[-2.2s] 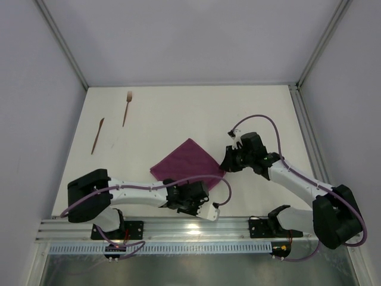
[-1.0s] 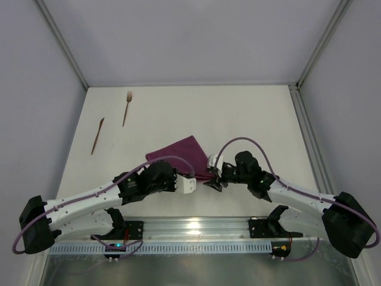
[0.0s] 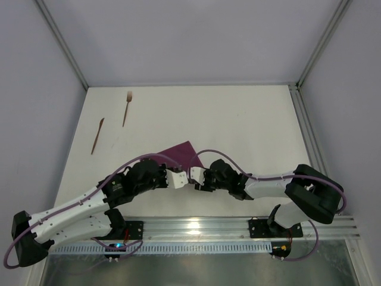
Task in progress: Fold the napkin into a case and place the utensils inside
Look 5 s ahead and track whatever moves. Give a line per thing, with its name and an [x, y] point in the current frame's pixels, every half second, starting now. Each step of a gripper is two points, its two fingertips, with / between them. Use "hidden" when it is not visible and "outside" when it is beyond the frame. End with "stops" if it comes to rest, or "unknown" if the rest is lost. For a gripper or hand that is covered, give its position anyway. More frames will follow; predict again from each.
purple cloth napkin: [176, 163] [172, 162] [163, 160] [148, 156] [133, 152] [137, 156] [158, 168] [165, 169] [166, 166] [166, 165] [167, 163]
robot's left gripper: [169, 170]/[169, 170] [162, 162]/[162, 162] [144, 130]/[144, 130] [128, 116]/[128, 116] [112, 103]/[112, 103] [143, 119]/[143, 119] [176, 137]/[176, 137] [186, 141]/[186, 141] [187, 129]/[190, 137] [172, 124]/[178, 134] [130, 158]/[140, 167]
robot's right gripper: [198, 183]/[199, 175] [192, 176]/[192, 176] [167, 168]/[167, 167] [144, 160]/[144, 160] [116, 154]/[116, 154] [147, 162]/[147, 162] [176, 174]/[176, 174] [184, 179]/[184, 180] [187, 182]/[192, 184] [200, 162]/[208, 162] [186, 139]/[194, 139]

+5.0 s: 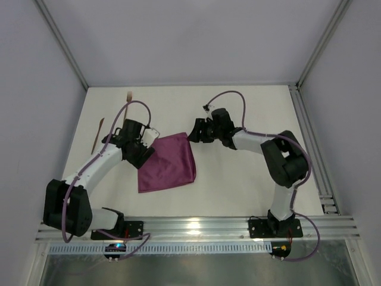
purple cloth napkin: [167, 163] [168, 164] [170, 164] [174, 163] [177, 162] [176, 162] [176, 162] [176, 162] [177, 162] stops
robot's left gripper: [131, 155]/[141, 164] [134, 162]/[143, 169] [162, 163]/[166, 176] [172, 173]/[173, 187] [144, 172]/[149, 186] [139, 178]/[144, 191] [140, 178]/[145, 192] [139, 178]/[144, 192] [142, 180]/[146, 193] [152, 176]/[154, 193] [165, 179]/[166, 197]
robot's right gripper: [188, 139]/[196, 139] [186, 141]/[189, 141] [194, 146]/[194, 146] [202, 142]/[206, 143] [207, 147]/[213, 141] [202, 193]/[200, 181] [203, 190]/[199, 178] [202, 185]/[199, 179] [201, 182]/[201, 181] stops

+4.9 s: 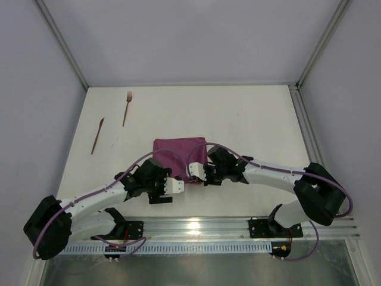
purple cloth napkin: [180, 162] [181, 161] [182, 161] [182, 165] [183, 176] [185, 174] [187, 170] [188, 167] [186, 164] [183, 161] [182, 161]
robot's left gripper: [164, 179]/[164, 197] [170, 177]/[171, 184] [156, 172]/[158, 177] [155, 179]/[155, 179] [150, 194]/[150, 194] [154, 183]/[154, 183] [156, 174]/[157, 177] [159, 168]/[161, 177] [156, 152]/[161, 162] [155, 141]/[162, 147] [178, 146]/[181, 157]
robot's right gripper: [203, 182]/[203, 182] [204, 182]/[204, 182] [204, 181]/[204, 181] [203, 185]/[203, 185] [202, 200]/[202, 200] [204, 191]/[204, 191] [207, 183]/[207, 183] [207, 182]/[207, 182] [206, 178]/[206, 178] [205, 173]/[205, 173] [205, 172]/[205, 172]

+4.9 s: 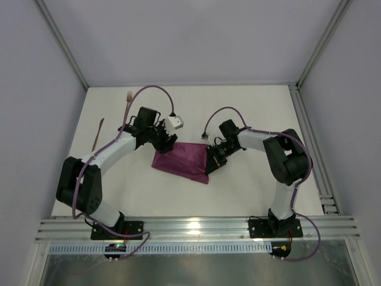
robot's left gripper: [168, 141]/[173, 150] [183, 155]/[184, 167] [182, 161]/[182, 166] [181, 162]/[181, 163] [180, 164]/[180, 164] [179, 163]/[179, 163] [174, 163]/[174, 163] [172, 160]/[172, 160] [175, 159]/[175, 159] stops
robot's right gripper: [206, 173]/[206, 173] [205, 172]/[205, 172] [205, 171]/[205, 171] [207, 163]/[211, 161] [202, 152]/[210, 151] [200, 149]/[202, 149] [202, 152]/[202, 152] [202, 153]/[202, 153] [205, 150]/[210, 150] [198, 163]/[202, 160] [195, 164]/[199, 161]

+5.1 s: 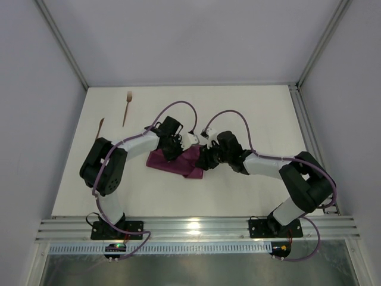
robot's left gripper: [175, 159]/[176, 159] [176, 158]/[176, 159] [176, 159]/[176, 159] [176, 152]/[178, 159] [161, 169]/[162, 172] [162, 168]/[163, 170] [163, 168]/[164, 171] [163, 168]/[164, 171] [163, 168]/[164, 171] [166, 168]/[167, 171] [157, 161]/[159, 163]
robot's right gripper: [195, 165]/[199, 162] [194, 166]/[198, 163] [196, 165]/[198, 164] [200, 164]/[200, 164] [200, 164]/[200, 164] [197, 163]/[202, 161] [198, 151]/[201, 149] [197, 160]/[197, 160] [201, 160]/[201, 160] stops

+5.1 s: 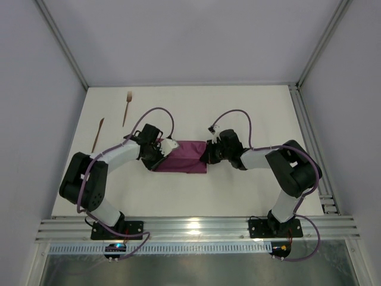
robot's left gripper: [154, 166]/[156, 168] [155, 164]/[157, 167] [195, 165]/[196, 166] [199, 168]/[200, 170] [200, 169]/[200, 170] [200, 169]/[201, 171] [199, 169]/[200, 172] [179, 149]/[182, 155] [167, 142]/[173, 151] [168, 139]/[173, 149] [169, 133]/[173, 143]

